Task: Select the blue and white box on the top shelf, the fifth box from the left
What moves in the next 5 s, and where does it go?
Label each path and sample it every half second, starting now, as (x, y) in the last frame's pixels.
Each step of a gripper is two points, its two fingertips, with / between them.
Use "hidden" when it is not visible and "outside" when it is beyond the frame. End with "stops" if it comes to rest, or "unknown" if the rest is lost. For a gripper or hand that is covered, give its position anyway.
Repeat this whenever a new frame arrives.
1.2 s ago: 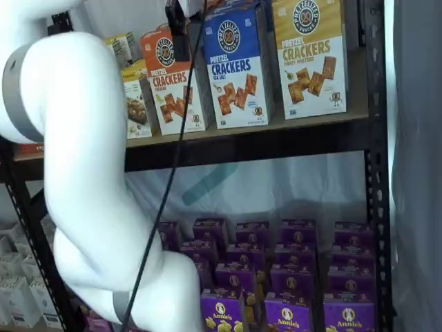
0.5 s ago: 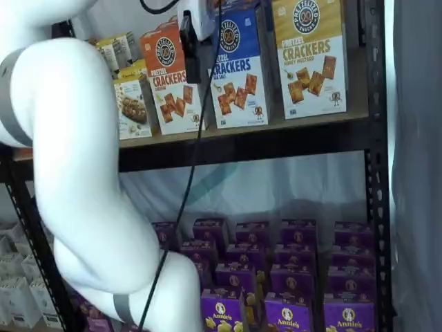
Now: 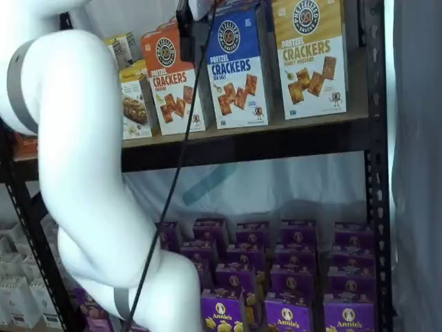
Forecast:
robot gripper: (187, 61)/(200, 50) (181, 49)/(195, 40) (181, 41)/(195, 33) (190, 33)/(202, 27) (200, 28)/(210, 24) (209, 30)/(218, 26) (212, 34)/(220, 28) (215, 37)/(223, 31) (219, 40)/(226, 35) (220, 46)/(227, 40) (220, 50)/(227, 44)

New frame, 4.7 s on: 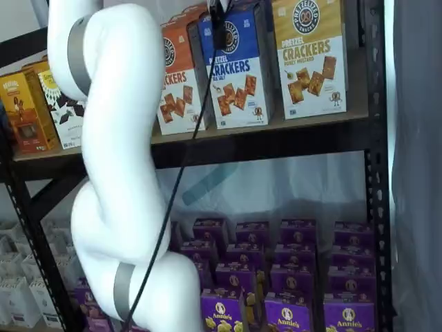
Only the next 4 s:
blue and white pretzel crackers box: (236, 68) (236, 68) (236, 69) (235, 70) (235, 70) (234, 71) (228, 68) (220, 70) (221, 81)
robot gripper: (220, 48)/(227, 43) (220, 50)/(227, 45) (220, 50)/(227, 45) (220, 50)/(227, 46) (220, 50)/(226, 46) (218, 50)/(225, 46) (211, 46)/(218, 42) (204, 46)/(211, 41) (203, 57)/(211, 52)

